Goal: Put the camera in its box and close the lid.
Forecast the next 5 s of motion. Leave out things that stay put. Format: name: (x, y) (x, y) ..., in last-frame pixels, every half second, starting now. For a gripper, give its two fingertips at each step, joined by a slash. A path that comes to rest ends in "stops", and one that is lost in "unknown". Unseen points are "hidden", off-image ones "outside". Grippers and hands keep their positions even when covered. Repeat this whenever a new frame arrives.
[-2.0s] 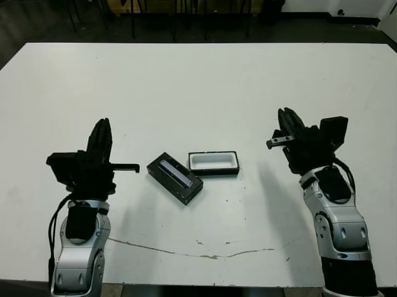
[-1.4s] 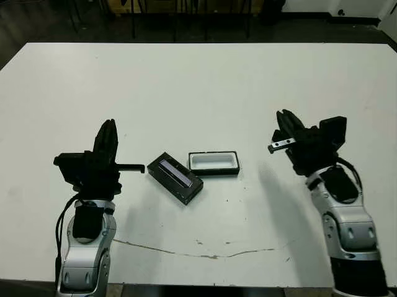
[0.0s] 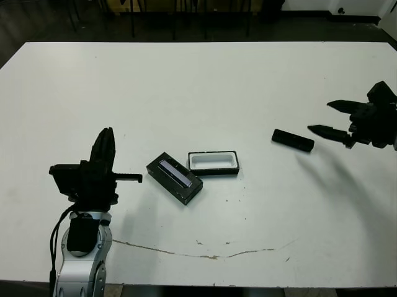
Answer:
black pocket camera: (293, 140) (293, 140) (293, 140) (293, 140) (293, 140) (290, 140) (287, 139) (284, 139) (251, 122) (228, 131) (220, 144)
right gripper: (308, 127)/(327, 104) (297, 132)/(319, 101) (289, 134)/(311, 103) (284, 143)/(305, 115) (279, 153)/(300, 128) (278, 151)/(294, 131) (277, 148)/(288, 132) (275, 144)/(282, 132) (244, 130)/(249, 113) (224, 141)/(225, 122) (218, 154)/(218, 135)

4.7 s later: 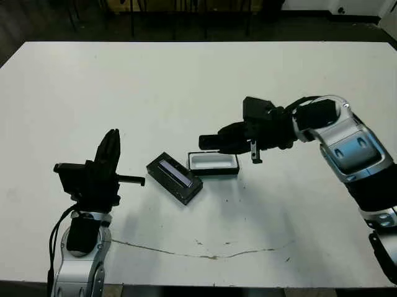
black pocket camera: (221, 142) (220, 146) (219, 150) (218, 151) (217, 152) (217, 152) (216, 152) (216, 155) (215, 158) (214, 159) (211, 160)
right gripper: (218, 152)/(219, 132) (217, 156)/(218, 137) (216, 160)/(216, 143) (215, 161)/(215, 144) (215, 161)/(215, 144) (214, 161)/(214, 143) (213, 162)/(213, 144) (214, 165)/(214, 147) (212, 167)/(212, 150) (210, 167)/(211, 151) (207, 167)/(208, 151)

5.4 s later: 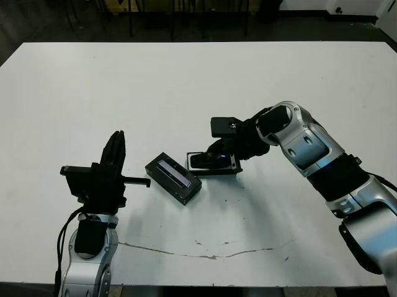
left gripper: (117, 131)/(122, 131) (117, 131)/(122, 131) (117, 131)/(122, 131) (116, 131)/(122, 131) (116, 131)/(122, 131) (116, 131)/(121, 130) (115, 131)/(121, 130) (115, 130)/(120, 129) (112, 123)/(118, 122) (125, 119)/(130, 121) (128, 140)/(132, 144)
right gripper: (207, 167)/(207, 151) (210, 168)/(206, 140) (219, 144)/(228, 105) (230, 116)/(255, 77) (229, 126)/(246, 105) (228, 128)/(232, 122) (225, 144)/(228, 137) (222, 160)/(225, 152) (251, 122)/(256, 117) (266, 106)/(272, 101) (269, 105)/(275, 100)

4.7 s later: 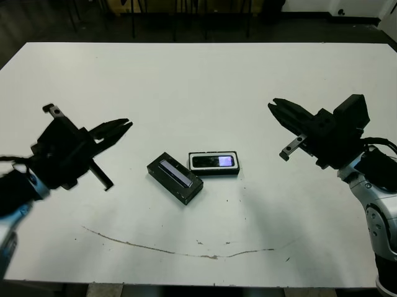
black box lid: (175, 178) (175, 178) (175, 178) (175, 178) (175, 178) (175, 178) (176, 178) (176, 175) (176, 173) (176, 171) (176, 169)
left gripper: (128, 119)/(133, 123) (128, 154)/(131, 158) (127, 173)/(130, 176) (131, 175)/(134, 179) (136, 178)/(139, 182) (145, 179)/(147, 183) (155, 176)/(158, 180) (156, 168)/(158, 171) (157, 159)/(159, 163) (159, 153)/(161, 156) (165, 149)/(166, 153)
right gripper: (268, 105)/(274, 100) (270, 105)/(275, 100) (272, 102)/(277, 97) (269, 101)/(275, 97) (269, 101)/(275, 97) (272, 102)/(278, 97) (275, 105)/(280, 100) (276, 106)/(282, 102) (277, 108)/(283, 104) (278, 111)/(283, 106) (277, 114)/(283, 110)

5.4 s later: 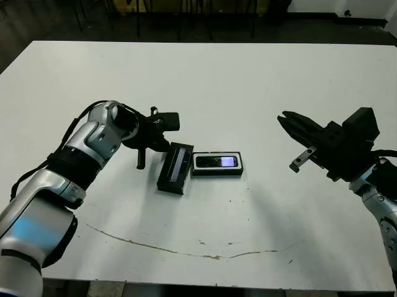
black box lid: (176, 168) (174, 167) (172, 168) (171, 168) (169, 169) (167, 169) (167, 169) (167, 169) (167, 169) (167, 169) (170, 167)
left gripper: (169, 147)/(171, 150) (169, 145)/(170, 149) (154, 145)/(155, 149) (135, 144)/(142, 148) (136, 143)/(158, 150) (137, 141)/(173, 151) (139, 148)/(180, 159) (141, 157)/(184, 168) (144, 166)/(187, 175) (143, 172)/(185, 178) (148, 175)/(183, 180)
right gripper: (277, 117)/(283, 112) (277, 118)/(282, 114) (275, 119)/(281, 115) (272, 120)/(277, 116) (269, 121)/(274, 117) (266, 122)/(271, 118) (265, 123)/(270, 118) stops

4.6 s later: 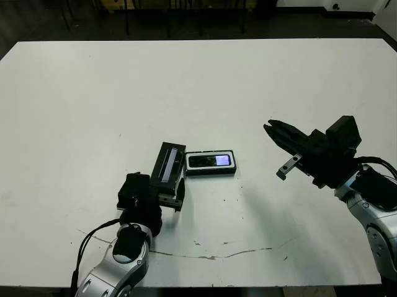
black box lid: (167, 169) (171, 166) (162, 150) (135, 115) (156, 113) (178, 118) (185, 142) (192, 149) (201, 153) (207, 153) (213, 156)
left gripper: (141, 173)/(183, 178) (150, 176)/(183, 181) (143, 165)/(172, 170) (114, 132)/(146, 138) (131, 117)/(151, 135) (151, 115)/(163, 139) (161, 137)/(170, 156) (169, 143)/(176, 162) (177, 147)/(183, 167) (184, 153)/(187, 174) (189, 152)/(191, 174)
right gripper: (264, 125)/(269, 121) (264, 125)/(269, 120) (264, 124)/(269, 120) (265, 124)/(270, 120) (270, 123)/(275, 118) (277, 120)/(282, 116) (281, 118)/(285, 114) (281, 117)/(286, 113) (282, 117)/(287, 113) stops

